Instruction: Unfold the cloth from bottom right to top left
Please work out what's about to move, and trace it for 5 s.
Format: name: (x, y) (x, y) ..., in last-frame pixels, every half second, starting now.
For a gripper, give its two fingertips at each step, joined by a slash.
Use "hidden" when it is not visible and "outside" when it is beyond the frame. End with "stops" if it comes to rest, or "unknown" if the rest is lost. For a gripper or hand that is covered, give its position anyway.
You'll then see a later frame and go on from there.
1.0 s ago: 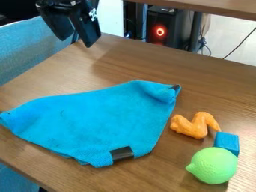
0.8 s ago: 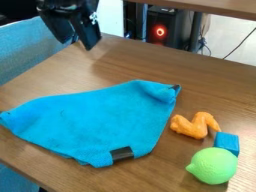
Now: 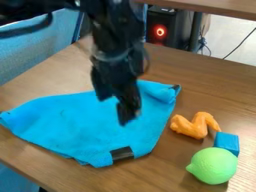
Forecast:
blue cloth with black tape: (100, 122) (100, 122) (100, 122) (100, 122) (100, 122) (100, 122) (100, 122) (100, 122) (97, 122) (95, 122) (94, 121)
black robot gripper: (101, 101)/(122, 125) (99, 124)/(116, 157) (96, 137)/(112, 172) (104, 151)/(110, 165) (104, 149)/(107, 151) (98, 122)/(101, 124) (91, 112)/(100, 121) (94, 133)/(108, 160) (97, 144)/(107, 164) (99, 153)/(104, 158) (97, 127)/(100, 128)

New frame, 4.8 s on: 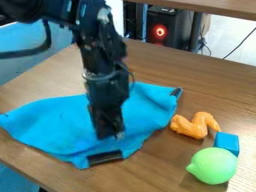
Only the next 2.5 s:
blue cloth with black tape: (94, 122) (94, 120) (95, 117) (95, 111) (94, 108) (93, 104)
black robot gripper: (98, 138)/(102, 139) (94, 110)/(97, 111) (88, 87)/(91, 88) (81, 71)/(84, 71) (80, 61)/(83, 62) (80, 52)/(84, 54)

